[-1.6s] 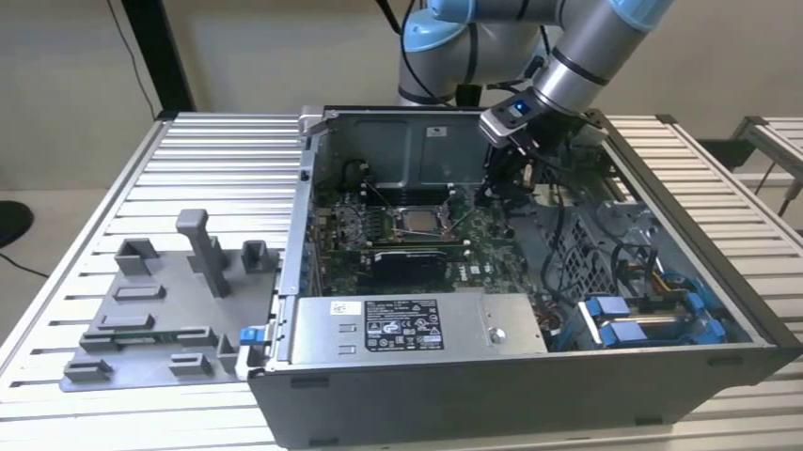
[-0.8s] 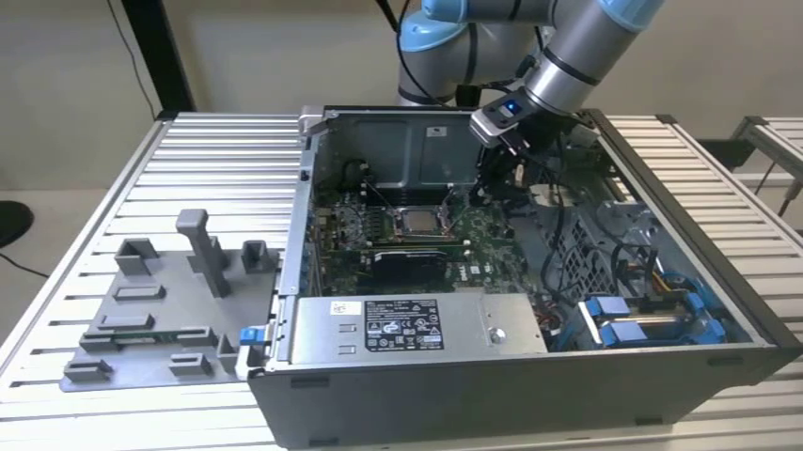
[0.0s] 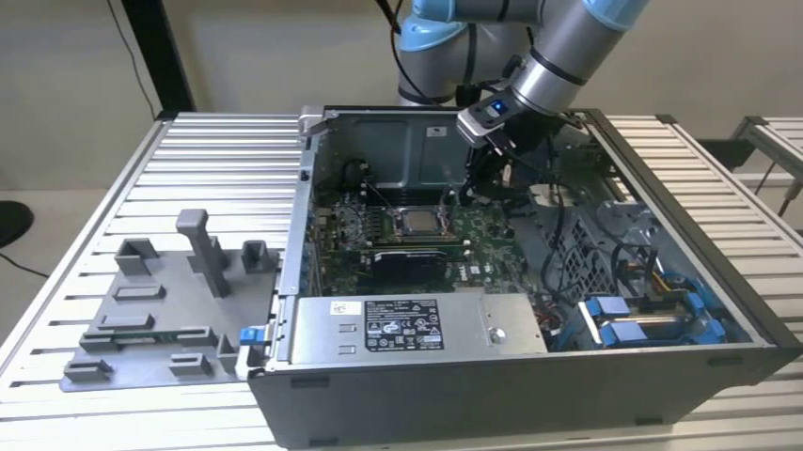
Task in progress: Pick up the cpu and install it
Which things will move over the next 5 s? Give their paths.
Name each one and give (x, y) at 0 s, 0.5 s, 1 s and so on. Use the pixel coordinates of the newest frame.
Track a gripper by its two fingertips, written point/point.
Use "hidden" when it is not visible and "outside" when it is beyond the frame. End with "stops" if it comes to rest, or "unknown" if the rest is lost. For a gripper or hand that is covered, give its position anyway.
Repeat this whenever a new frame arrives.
metal CPU socket locking lever: (448, 212) (440, 215) (432, 219) (424, 223) stops
gripper: (462, 204)/(462, 204) (455, 204)/(455, 204) (447, 204)/(447, 204) (440, 204)/(440, 204) (438, 204)/(438, 204) (435, 204)/(435, 204) (437, 205)/(437, 205) (443, 206)/(443, 206) (435, 206)/(435, 206) (421, 205)/(421, 205) (409, 203)/(409, 203)

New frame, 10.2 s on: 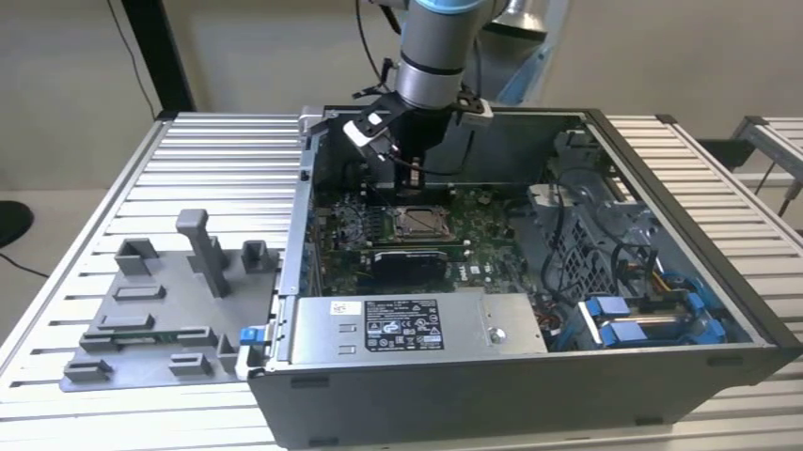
gripper: (397, 202)/(397, 202) (398, 193)/(398, 193) (398, 193)/(398, 193) (398, 194)/(398, 194) (398, 198)/(398, 198) (393, 198)/(393, 198) (387, 200)/(387, 200) (384, 200)/(384, 200) (384, 199)/(384, 199) (377, 192)/(377, 192) (371, 188)/(371, 188)

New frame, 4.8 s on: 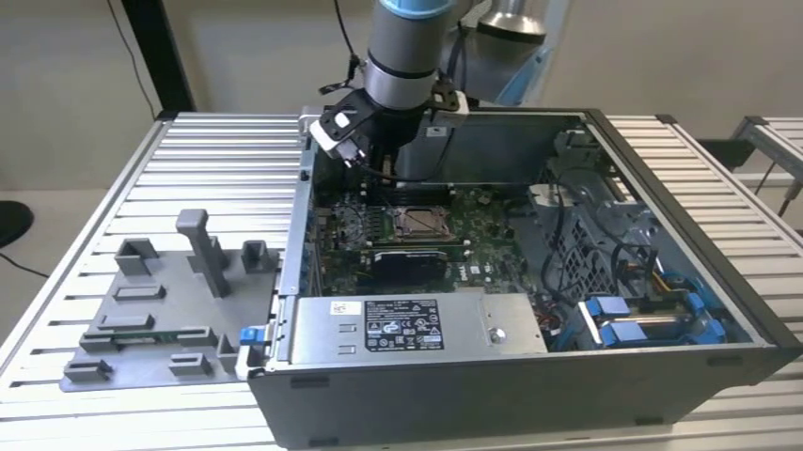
gripper: (373, 190)/(373, 190) (370, 189)/(370, 189) (369, 189)/(369, 189) (366, 192)/(366, 192) (364, 194)/(364, 194) (363, 192)/(363, 192) (357, 191)/(357, 191) (356, 186)/(356, 186) (356, 184)/(356, 184) stops

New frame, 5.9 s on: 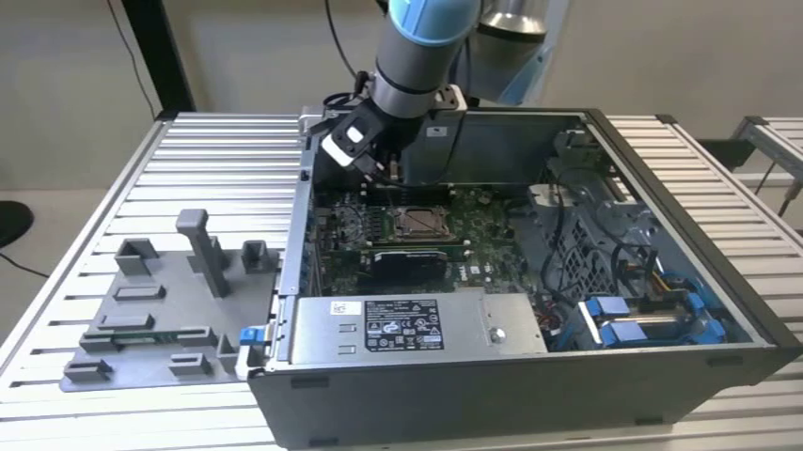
gripper: (369, 178)/(369, 178) (375, 175)/(375, 175) (382, 174)/(382, 174) (390, 173)/(390, 173) (398, 172)/(398, 172) (396, 171)/(396, 171) (395, 172)/(395, 172) (396, 173)/(396, 173) (398, 174)/(398, 174) (392, 179)/(392, 179) (388, 181)/(388, 181)

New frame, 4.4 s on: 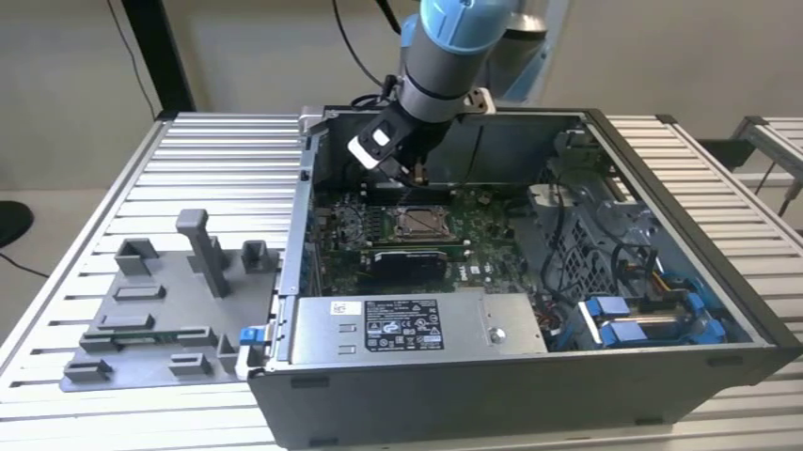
gripper: (394, 178)/(394, 178) (389, 180)/(389, 180) (388, 183)/(388, 183) (389, 187)/(389, 187) (389, 190)/(389, 190) (389, 192)/(389, 192) stops

